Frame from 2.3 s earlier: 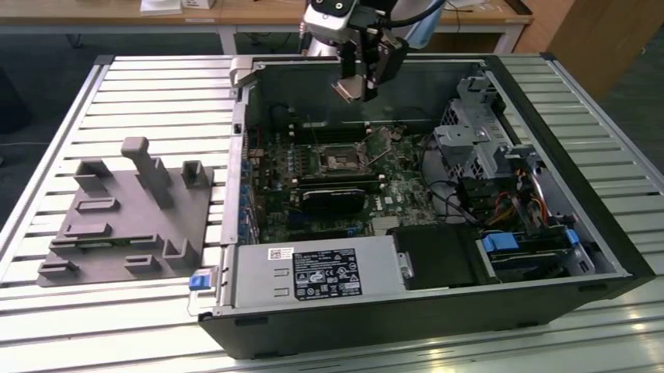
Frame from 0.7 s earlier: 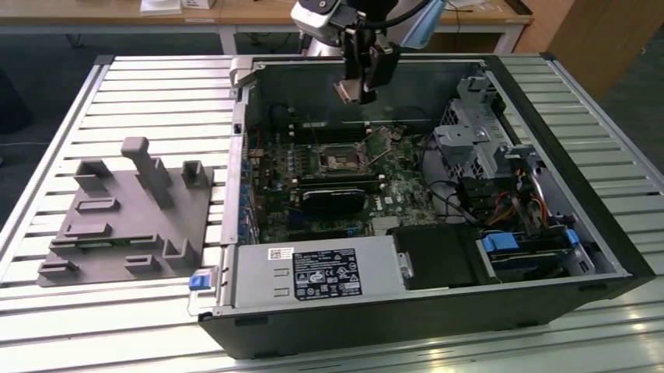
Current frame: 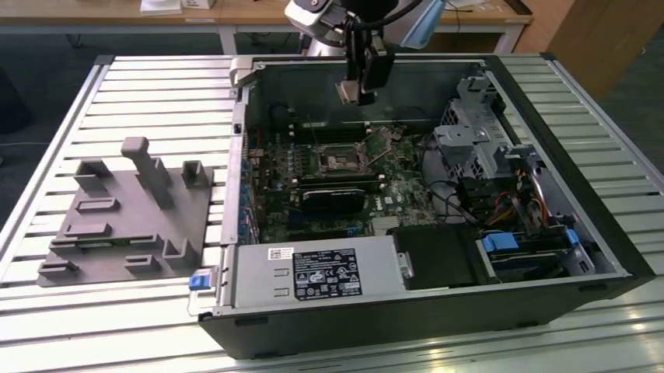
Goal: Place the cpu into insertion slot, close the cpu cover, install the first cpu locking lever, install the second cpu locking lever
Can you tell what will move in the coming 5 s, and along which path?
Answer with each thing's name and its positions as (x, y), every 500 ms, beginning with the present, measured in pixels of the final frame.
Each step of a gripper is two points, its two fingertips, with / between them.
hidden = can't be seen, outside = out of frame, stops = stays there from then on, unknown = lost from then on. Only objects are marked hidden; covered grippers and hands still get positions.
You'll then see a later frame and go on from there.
silver square CPU: (353, 91) (353, 93) (352, 96) (352, 99) (352, 101) (352, 103) (351, 105) (351, 107) (350, 110) (350, 114) (349, 118)
gripper: (363, 113)/(354, 93) (362, 114)/(354, 93) (361, 117)/(354, 97) (361, 120)/(354, 100) (361, 122)/(353, 102) (360, 124)/(353, 104) (360, 126)/(353, 106) (360, 128)/(353, 108) (359, 131)/(352, 111) (360, 134)/(353, 114) (359, 137)/(352, 118)

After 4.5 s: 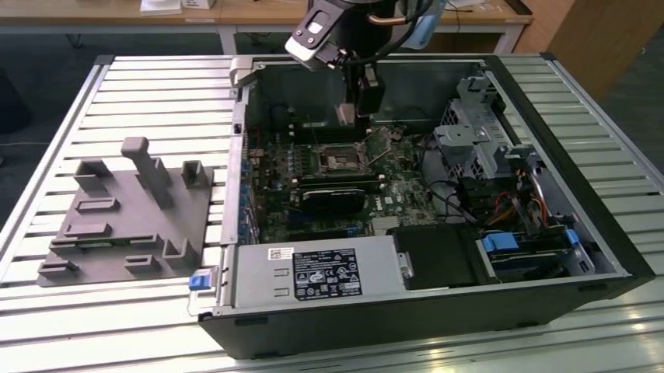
silver square CPU: (350, 114) (349, 118) (348, 121) (348, 124) (347, 126) (347, 128) (347, 131) (346, 132) (345, 135) (344, 138) (343, 140)
gripper: (360, 134)/(353, 114) (359, 137)/(352, 118) (358, 140)/(351, 120) (357, 142)/(351, 122) (357, 144)/(351, 125) (356, 147)/(350, 128) (356, 148)/(350, 129) (355, 150)/(350, 131) (354, 152)/(349, 133) (354, 155)/(348, 136) (352, 158)/(347, 139)

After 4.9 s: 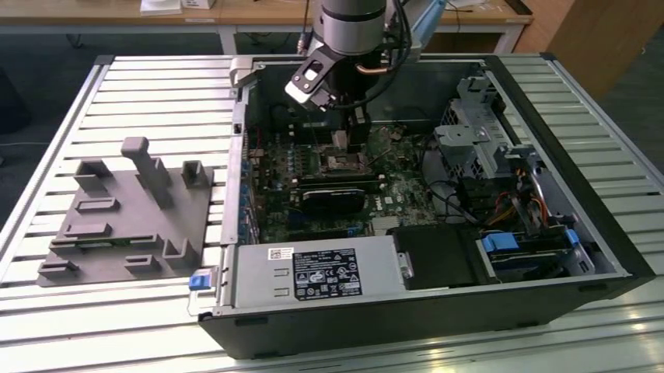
silver square CPU: (343, 140) (343, 142) (342, 144) (342, 147) (341, 149) (340, 151) (340, 152) stops
gripper: (352, 157)/(347, 139) (351, 160)/(346, 141) (350, 162)/(345, 143) (349, 163)/(344, 145) (349, 166)/(344, 148) (348, 167)/(344, 149) (346, 169)/(342, 151) stops

